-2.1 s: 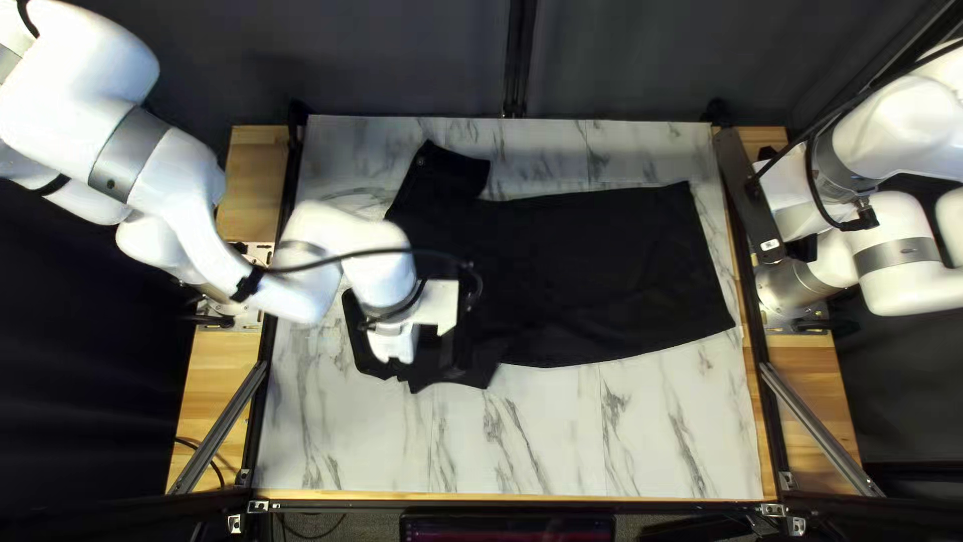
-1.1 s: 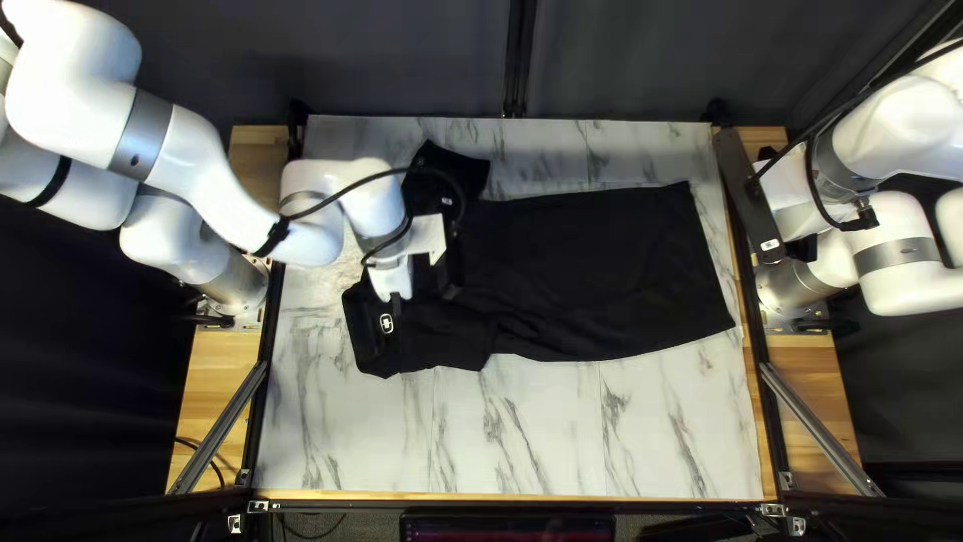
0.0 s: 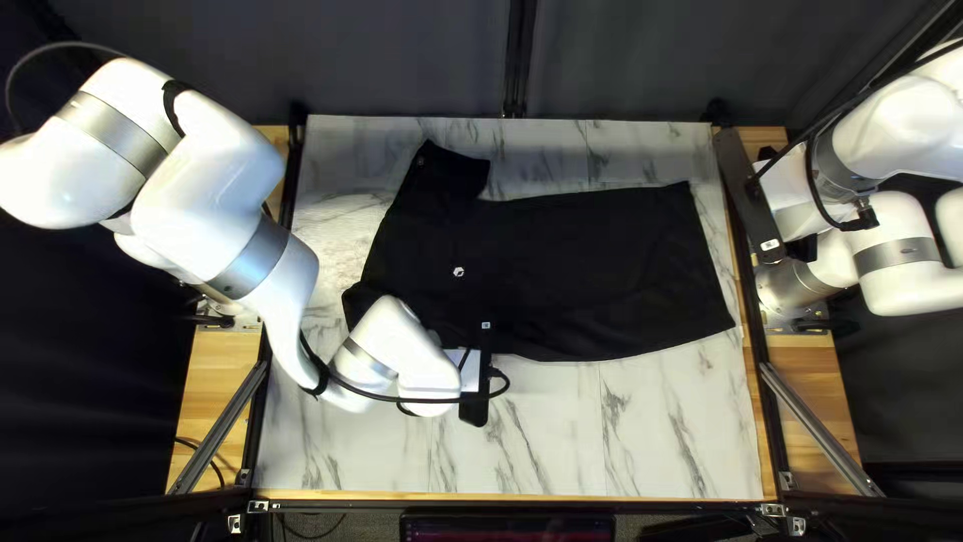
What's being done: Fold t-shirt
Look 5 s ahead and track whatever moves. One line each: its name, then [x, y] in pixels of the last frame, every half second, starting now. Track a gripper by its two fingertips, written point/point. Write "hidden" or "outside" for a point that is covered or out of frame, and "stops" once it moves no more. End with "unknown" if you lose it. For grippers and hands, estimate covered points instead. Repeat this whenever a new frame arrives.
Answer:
left gripper: [427, 387]/[429, 358] [426, 382]/[428, 369] [421, 369]/[423, 363] [420, 311]/[420, 283] [406, 349]/[403, 321] [430, 322]/[428, 302] [454, 296]/[453, 283] [472, 263]/[471, 255] [403, 337]/[400, 311] [390, 363]/[386, 335] [395, 371]/[391, 347]

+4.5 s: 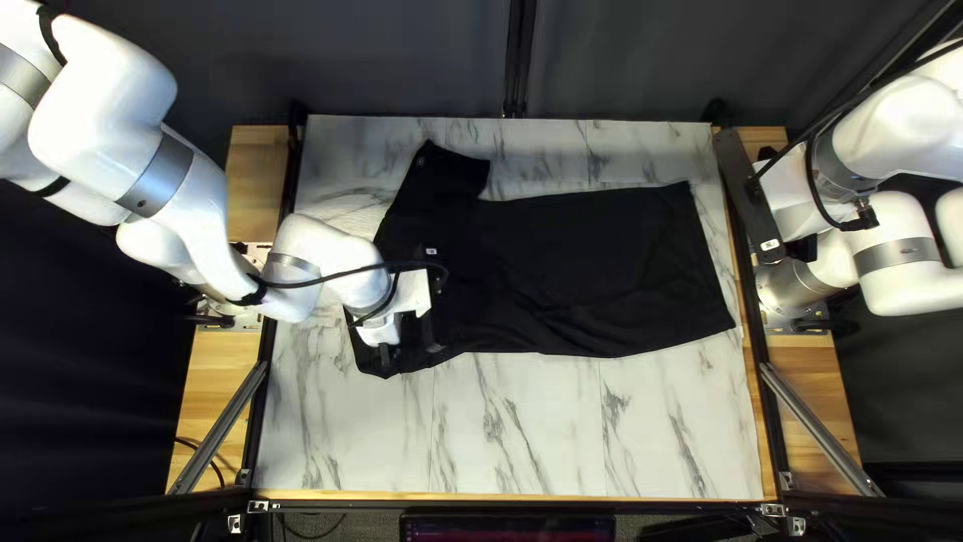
black polo t-shirt: [534, 268] [534, 268] [534, 268] [534, 268] [534, 268] [534, 269] [534, 269] [532, 272] [526, 279] [522, 284] [520, 287]
left gripper: [390, 364]/[385, 336] [395, 371]/[392, 347] [400, 377]/[398, 358] [407, 384]/[405, 367] [417, 391]/[414, 364] [415, 386]/[413, 368] [413, 380]/[412, 371] [404, 388]/[404, 382] [385, 395]/[385, 389] [383, 397]/[383, 385] [390, 399]/[390, 377]

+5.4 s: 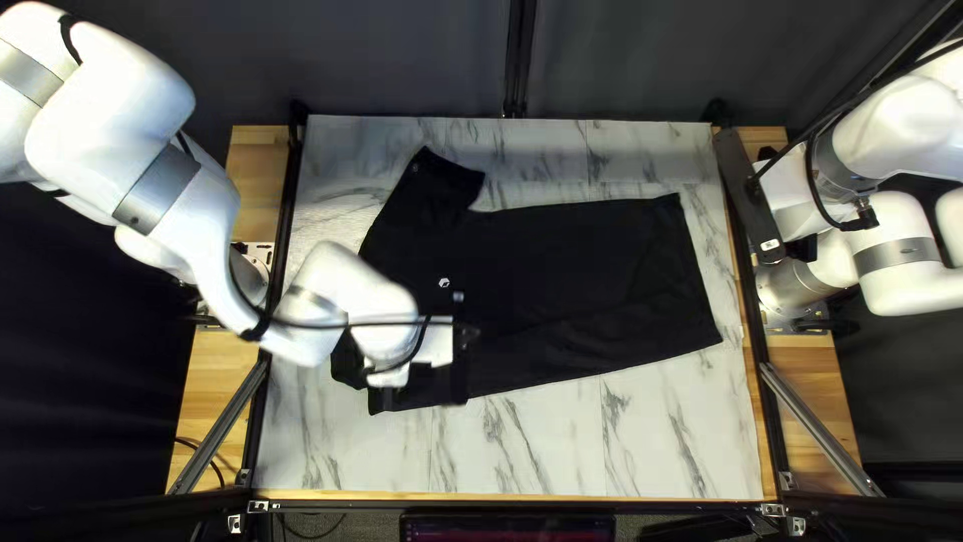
left gripper: [396, 400]/[396, 372] [409, 375]/[408, 347] [418, 360]/[417, 341] [417, 369]/[416, 362] [409, 392]/[409, 379] [416, 374]/[416, 346] [427, 386]/[428, 358] [433, 422]/[436, 395] [432, 397]/[435, 370] [430, 429]/[435, 402] [435, 426]/[439, 399]

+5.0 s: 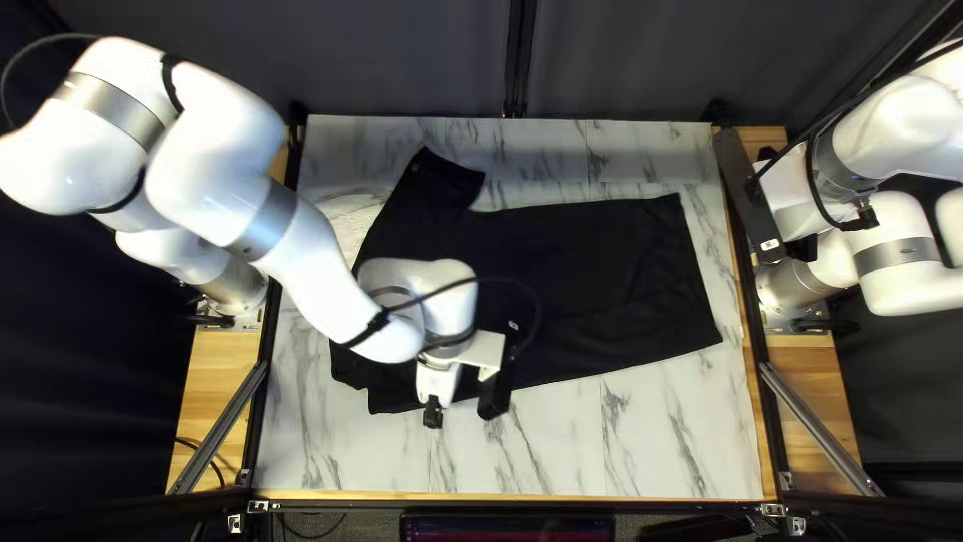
left gripper: [435, 426]/[439, 399] [456, 407]/[459, 379] [480, 390]/[481, 362] [497, 375]/[497, 346] [496, 365]/[494, 337] [494, 365]/[492, 339] [490, 364]/[488, 338] [476, 350]/[473, 323] [463, 337]/[459, 307] [448, 290]/[445, 260] [438, 232]/[439, 201]

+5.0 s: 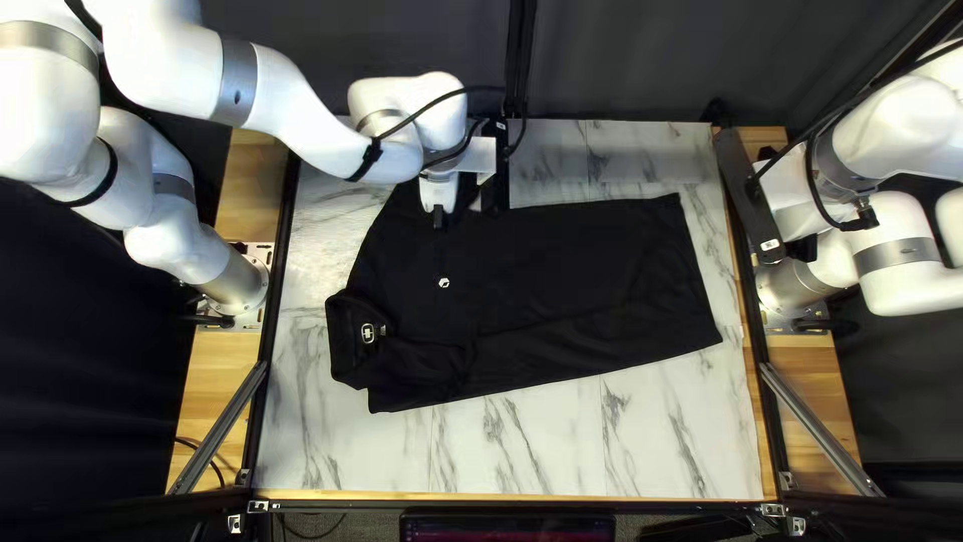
black polo t-shirt: [519, 289] [519, 289] [519, 289] [519, 289] [520, 294] [523, 305] stops
left gripper: [439, 232]/[441, 200] [452, 246]/[458, 218] [450, 239]/[457, 212] [454, 235]/[457, 221] [457, 249]/[459, 243] [465, 296]/[466, 290] [453, 306]/[460, 284] [458, 301]/[467, 274] [462, 303]/[468, 285] [464, 308]/[467, 300] [459, 324]/[461, 318]

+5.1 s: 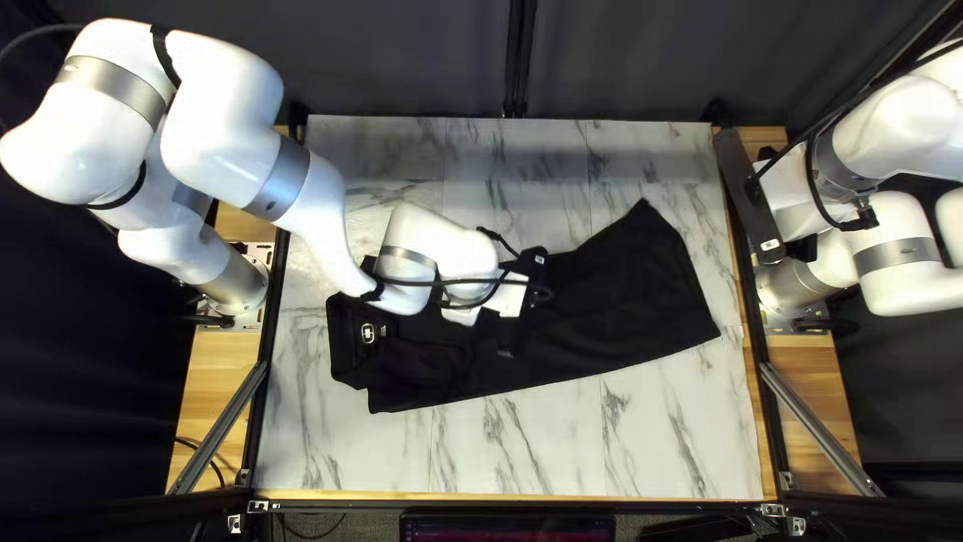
left gripper: [457, 328]/[459, 322] [452, 331]/[455, 323] [432, 306]/[441, 278] [402, 230]/[418, 215] [374, 174]/[397, 178] [367, 168]/[391, 173] stops
right gripper: [793, 263]/[779, 230] [793, 263]/[779, 230] [793, 263]/[779, 230] [793, 263]/[779, 230] [786, 263]/[772, 229] [770, 260]/[756, 227] [743, 258]/[728, 226] [679, 252]/[663, 227] [673, 248]/[656, 224] [662, 240]/[646, 217] [659, 236]/[645, 218]

